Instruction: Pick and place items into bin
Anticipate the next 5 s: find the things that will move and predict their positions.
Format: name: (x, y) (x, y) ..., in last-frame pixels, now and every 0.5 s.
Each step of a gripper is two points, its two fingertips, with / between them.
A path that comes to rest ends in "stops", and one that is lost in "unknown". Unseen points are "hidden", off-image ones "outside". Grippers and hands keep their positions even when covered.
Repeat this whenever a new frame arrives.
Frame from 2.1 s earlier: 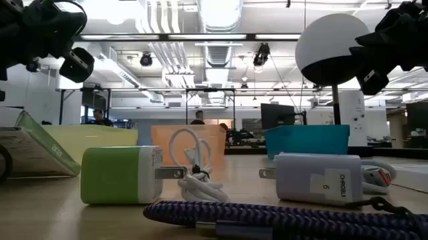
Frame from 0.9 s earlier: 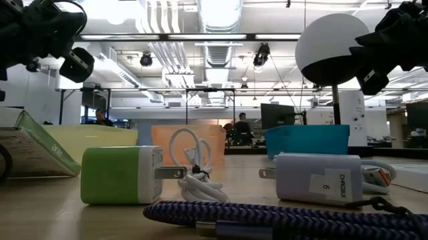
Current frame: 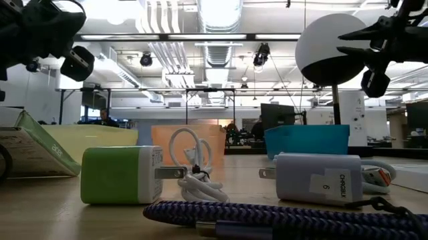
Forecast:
white and green Acer box: (33, 144) (33, 144) (33, 144) (33, 144) (33, 144) (33, 144) (33, 144) (33, 144) (33, 144) (33, 144) (35, 160)
robot's left gripper: (85, 27)/(85, 27) outside outside outside (91, 25)/(88, 17) (76, 17)/(75, 16) (54, 34)/(54, 34) outside outside outside outside
robot's right gripper: (335, 39)/(334, 47) (329, 27)/(327, 34) (286, 18)/(285, 26) (231, 54)/(235, 68) (211, 57)/(224, 81) (201, 56)/(217, 78) (184, 54)/(201, 76) (184, 55)/(200, 73) (147, 55)/(173, 84) (92, 93)/(117, 126) (77, 124)/(106, 157)

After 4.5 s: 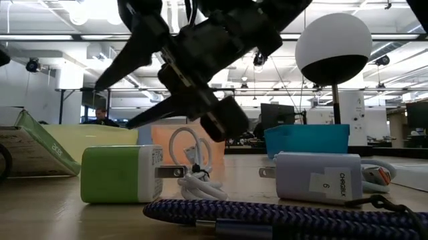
white and green Acer box: (33, 144) (35, 160) (36, 173) (36, 173) (36, 173) (39, 174) (44, 175) (50, 175) (54, 175) (60, 171) (77, 155)
robot's left gripper: outside outside outside outside outside outside (19, 170)/(19, 170) (59, 128)/(59, 128) (20, 150)/(20, 149) (9, 179)/(9, 179) (55, 144)/(55, 144)
robot's right gripper: (92, 93)/(117, 126) (77, 124)/(106, 157) (63, 110)/(92, 144) (72, 115)/(96, 140) (102, 148)/(103, 148) (119, 154)/(119, 154) (103, 166)/(103, 166) (112, 178)/(112, 178) (126, 145)/(126, 145) (143, 176)/(143, 176) (146, 185)/(146, 185)

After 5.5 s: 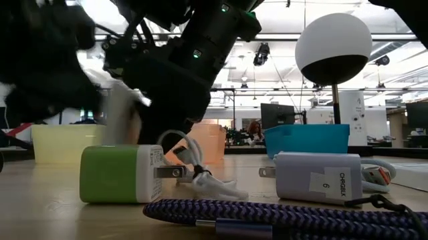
white and green Acer box: (119, 131) (109, 134) (101, 135) (104, 134) (109, 133) (113, 132) (118, 133) (123, 135) (130, 139) (159, 147) (187, 164)
robot's left gripper: (107, 115)/(107, 115) (100, 131)/(100, 131) (96, 136)/(96, 135) (96, 136)/(96, 136) (99, 134)/(99, 134) (96, 132)/(96, 132) (95, 133)/(95, 133) (93, 128)/(93, 128) (88, 129)/(88, 129) (126, 127)/(125, 127) (166, 129)/(166, 129)
robot's right gripper: (134, 182)/(134, 182) (141, 178)/(141, 178) (131, 150)/(136, 149) (133, 121)/(138, 117) (130, 123)/(135, 119) (123, 116)/(130, 114) (152, 118)/(163, 120) (140, 86)/(163, 90) (87, 73)/(124, 84) (124, 102)/(150, 98) (185, 117)/(207, 112)

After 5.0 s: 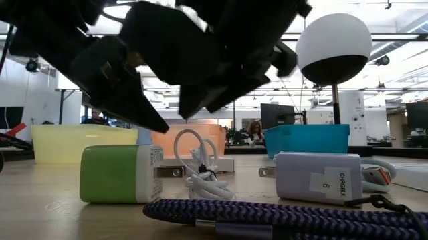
white and green Acer box: (187, 164) (187, 164) (194, 163) (189, 165) (183, 165) (177, 165) (162, 155) (147, 145) (132, 135) (135, 135) (139, 135)
coiled gray cable: (338, 172) (338, 172) (324, 169) stops
robot's left gripper: (166, 129)/(166, 129) (165, 139)/(165, 139) (167, 153)/(167, 153) (153, 167)/(153, 167) (156, 122)/(156, 122) (155, 153)/(155, 153) (137, 170)/(137, 170) (122, 180)/(122, 180) (126, 174)/(126, 174) (135, 167)/(135, 167) (140, 162)/(140, 162)
robot's right gripper: (185, 117)/(207, 112) (249, 158)/(278, 159) (246, 140)/(269, 143) (223, 162)/(247, 167) (222, 160)/(245, 165) (210, 153)/(233, 159) (205, 150)/(229, 156) (173, 133)/(197, 146) (163, 93)/(186, 107) (121, 95)/(149, 101) (113, 91)/(143, 97)

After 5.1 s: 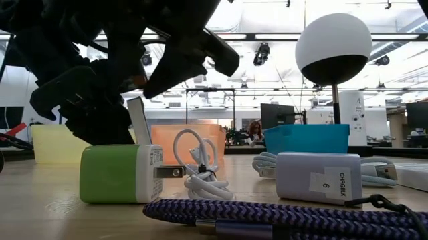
white and green Acer box: (140, 135) (139, 136) (138, 136) (150, 128) (213, 85) (277, 41) (299, 78) (295, 121) (292, 139) (289, 135) hidden
robot's left gripper: (140, 162)/(140, 162) (141, 161)/(141, 161) (136, 166)/(136, 166) (111, 149)/(110, 149) (99, 82)/(98, 82) (101, 17)/(101, 17) (100, 3)/(100, 2) (120, 15)/(120, 14) (122, 18)/(122, 17) stops
robot's right gripper: (113, 93)/(143, 98) (124, 109)/(151, 112) (133, 126)/(151, 127) (138, 114)/(144, 115) (237, 44)/(244, 47) (278, 29)/(284, 31) (298, 73)/(303, 75) (295, 109)/(299, 110) (289, 124)/(296, 127) (281, 112)/(298, 119) (300, 87)/(315, 88)

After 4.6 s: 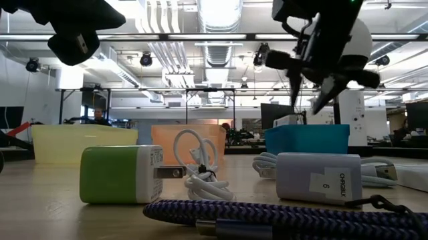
coiled white cable: (203, 167) (203, 167) (203, 167) (203, 167) (202, 168) (201, 168) (198, 168) (192, 168) (186, 169) stops
coiled gray cable: (324, 169) (324, 169) (324, 169) (306, 169) (283, 169) (264, 170) (248, 171) (237, 170) (225, 170) (221, 170) (221, 170)
lavender charger block: (317, 179) (317, 179) (317, 179) (317, 179) (303, 178) (279, 176) (265, 175) stops
flat white box: (412, 177) (412, 177) (412, 177) (402, 181) (379, 180) (353, 175) (328, 172) (303, 172) (278, 173) (267, 173) (267, 173)
robot's left gripper: (122, 20)/(122, 20) (122, 20)/(122, 20) (121, 22)/(121, 21) (113, 25)/(113, 24) (111, 30)/(111, 30) (111, 30)/(110, 30) (111, 30)/(111, 30) (109, 38)/(109, 38) (130, 75)/(130, 74) (200, 117)/(200, 117) (201, 150)/(201, 149)
robot's right gripper: (293, 111)/(312, 115) (295, 89)/(310, 90) outside outside (413, 181)/(413, 181) (392, 158)/(392, 158) (400, 176)/(400, 176) (287, 170)/(287, 170) (291, 149)/(291, 149) (305, 149)/(305, 149) (285, 143)/(285, 143)

